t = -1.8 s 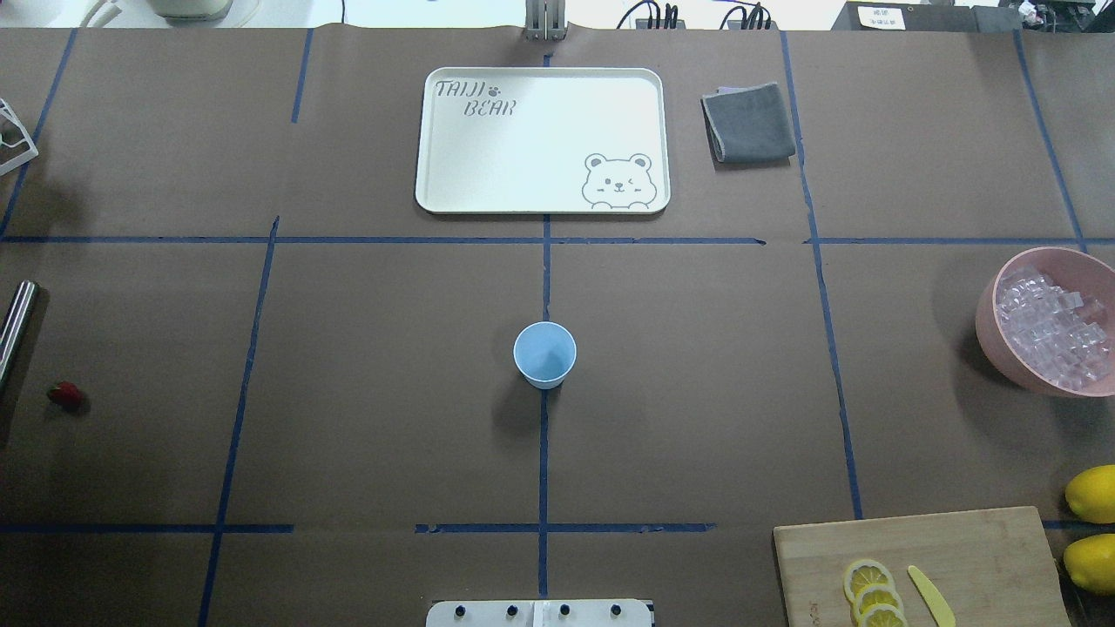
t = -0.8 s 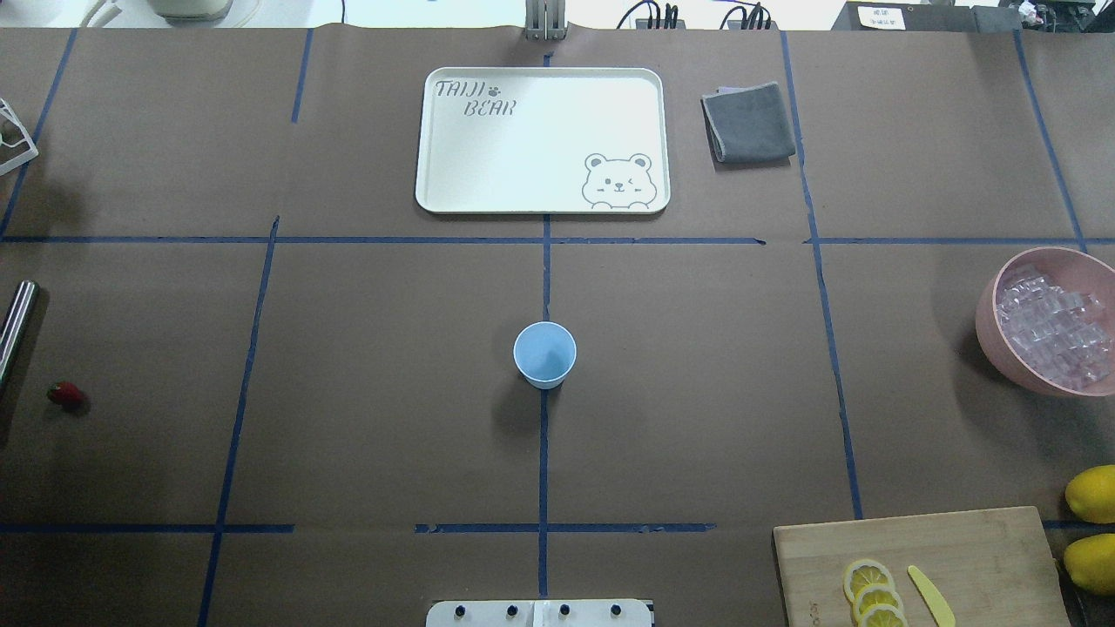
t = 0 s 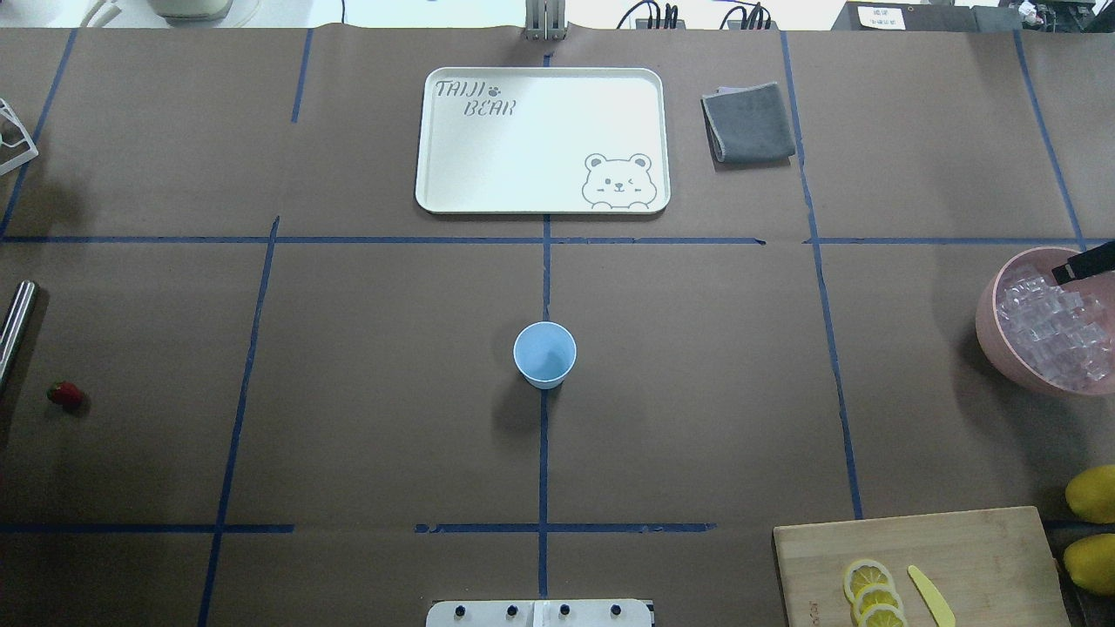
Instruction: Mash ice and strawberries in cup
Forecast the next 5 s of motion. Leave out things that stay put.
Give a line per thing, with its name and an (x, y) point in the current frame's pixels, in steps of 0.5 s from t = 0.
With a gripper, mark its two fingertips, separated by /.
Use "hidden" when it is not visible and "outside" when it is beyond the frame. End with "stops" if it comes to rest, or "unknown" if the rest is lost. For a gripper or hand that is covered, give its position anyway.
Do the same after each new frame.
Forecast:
clear ice cube: (1057, 313) (1057, 313) (1057, 313) (1057, 305) (1040, 255) (913, 244) (736, 272) (580, 313) (542, 346) (544, 360) (545, 366)
robot's right gripper: (1057, 277)/(1111, 262) (1042, 300)/(1093, 283) (1042, 304)/(1086, 291) (1050, 299)/(1066, 294) (1031, 245)/(1048, 240) (916, 233)/(934, 230) (711, 269)/(730, 269) (563, 305)/(584, 307) (534, 339)/(554, 341) (517, 344)/(571, 350) (561, 297)/(631, 300)

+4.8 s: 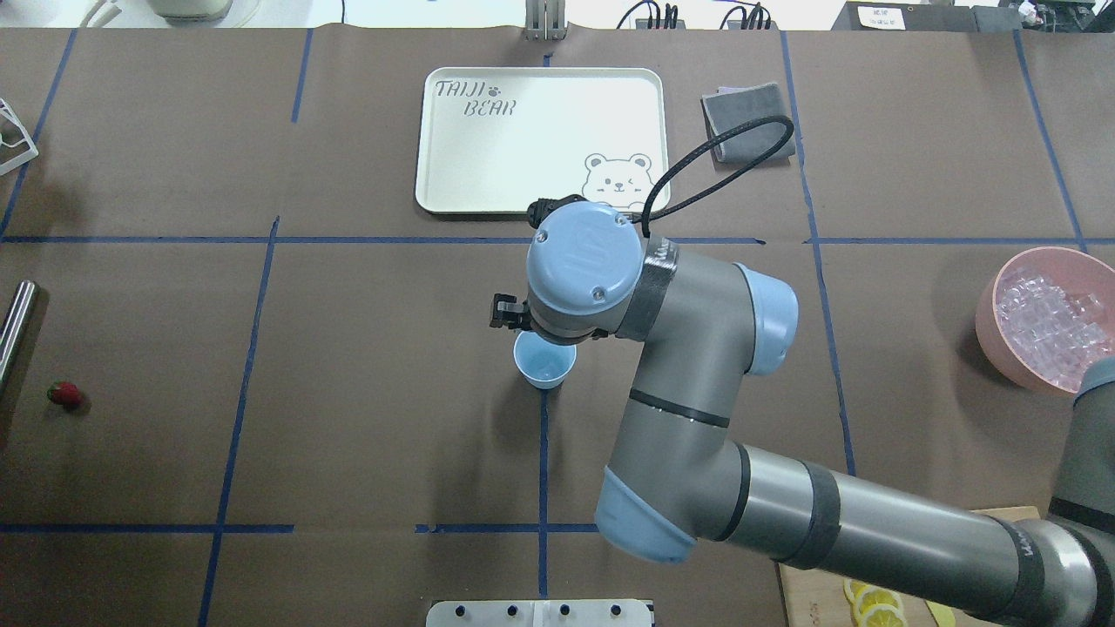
clear ice cube: (1033, 352) (1033, 352) (1033, 352) (1033, 352) (1033, 352) (1033, 352) (1033, 352) (1033, 352) (1022, 323) (1010, 294) (936, 265)
robot's right gripper: (522, 326)/(593, 332) (642, 262)/(711, 257) (868, 258)/(933, 237) (1001, 303)/(1056, 276) (1032, 328)/(1086, 300) (1032, 341)/(1086, 315) (1017, 353)/(1066, 328) (1015, 350)/(1054, 329) (1023, 343)/(1038, 335) (1016, 306)/(1032, 298) (923, 255)/(941, 250)

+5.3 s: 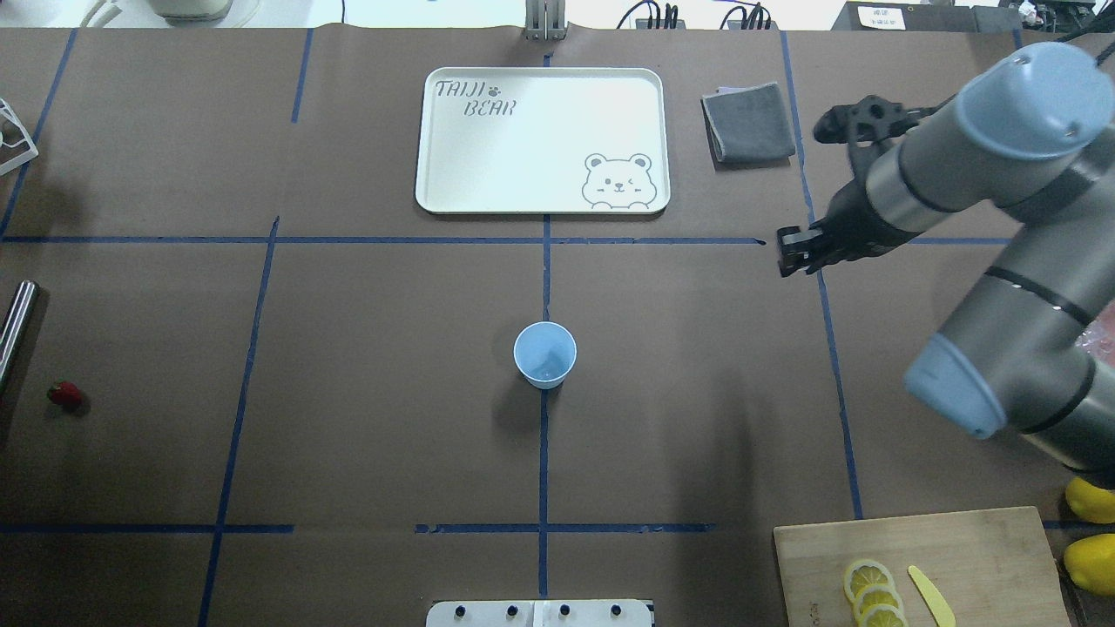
clear ice cube: (801, 272) (633, 300) (542, 343) (541, 354) stops
robot's right gripper: (783, 269)/(803, 267) (609, 299)/(630, 300) (529, 339)/(550, 340) (525, 353)/(554, 354) (523, 323)/(592, 326) (705, 256)/(774, 250) (961, 271)/(1023, 247) (1036, 306)/(1093, 279) (1057, 312)/(1108, 287) (1059, 328)/(1099, 306) (1071, 343)/(1106, 324)

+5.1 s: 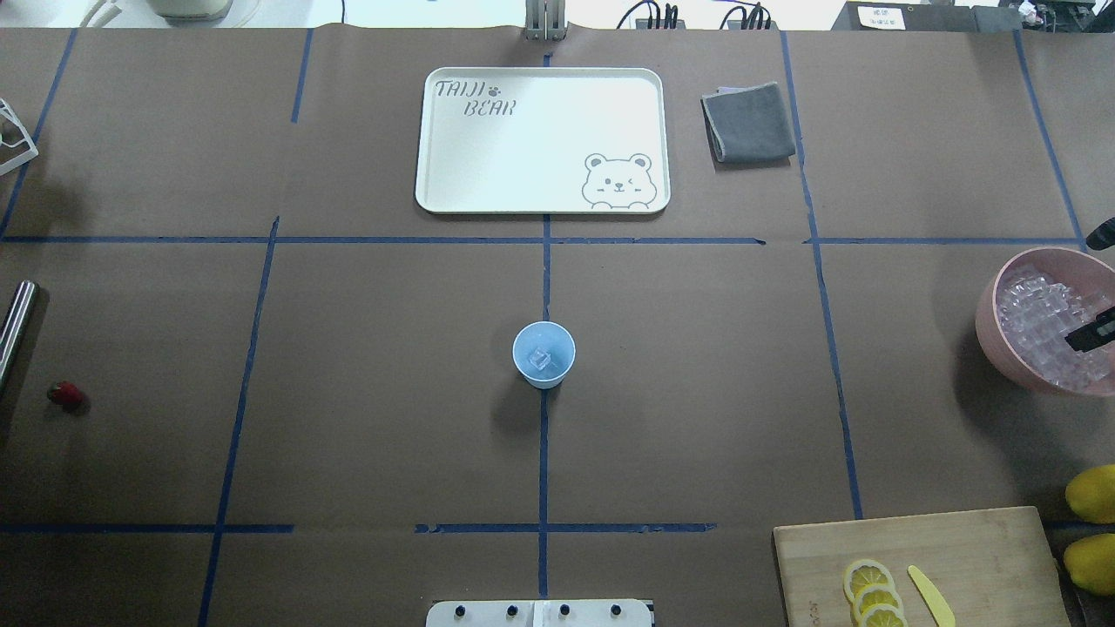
clear ice cube: (1084, 348) (1084, 348) (1027, 316) (935, 287) (741, 300) (573, 319) (529, 335) (542, 343) (545, 349) (547, 354) (549, 357)
robot's right gripper: (1071, 343)/(1106, 325) (1078, 342)/(1094, 333) (1053, 318)/(1070, 310) (917, 279)/(935, 274) (722, 299)/(742, 297) (574, 317)/(595, 317) (519, 332)/(540, 333) (534, 337)/(559, 338) (511, 331)/(582, 333) (609, 259)/(680, 258) (813, 211)/(882, 194)

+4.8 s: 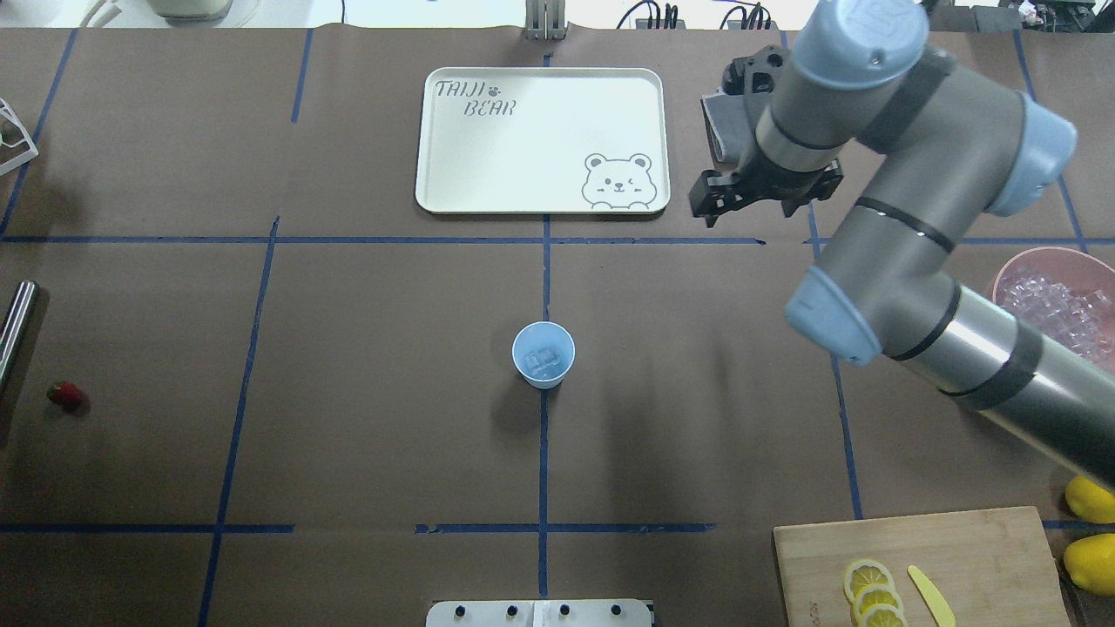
red strawberry: (66, 395) (66, 395) (66, 395) (66, 395) (66, 395) (66, 395) (66, 395) (66, 395) (66, 395) (92, 376) (136, 344)
robot's left gripper: outside outside outside outside outside outside/(36, 325) (35, 350)/(95, 359) (38, 373)/(98, 383) (36, 384)/(92, 395) (60, 389)/(83, 394) (79, 374)/(100, 379)
robot's right gripper: (711, 223)/(781, 214) (941, 212)/(1007, 189) outside outside outside outside stops

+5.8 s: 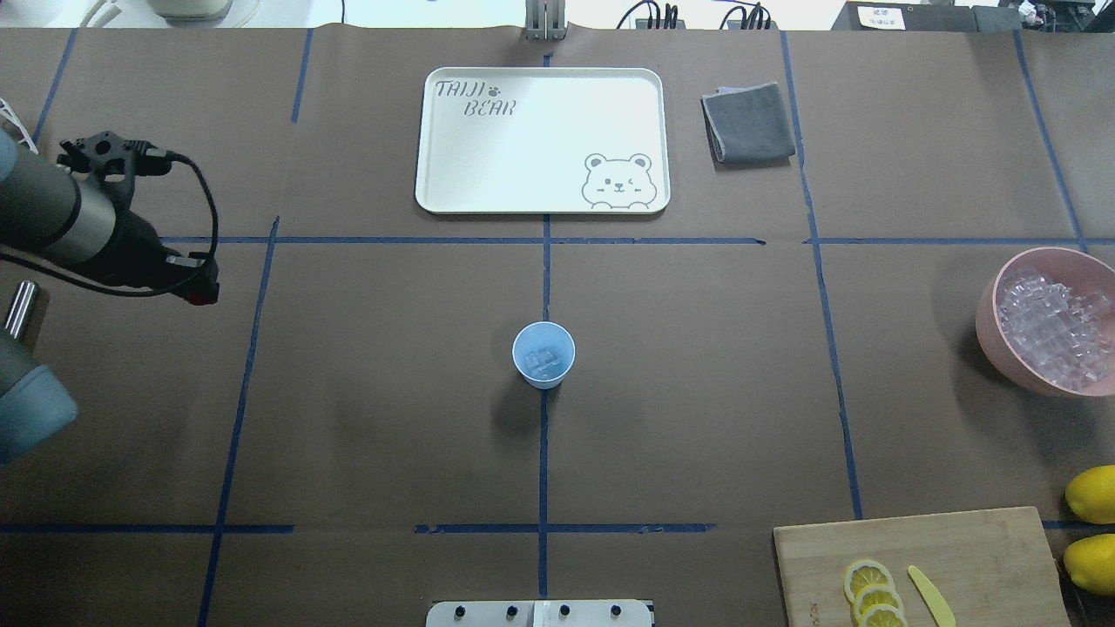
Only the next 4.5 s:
red strawberry: (202, 294) (374, 274) (495, 307) (537, 323) (538, 351) (538, 366) stops
robot's left gripper: (194, 291)/(220, 293) (356, 269)/(385, 265) (481, 308)/(509, 302) (524, 323)/(552, 316) (519, 331)/(571, 318) (492, 331)/(566, 316) (316, 278)/(392, 282) (39, 193)/(114, 209) outside outside

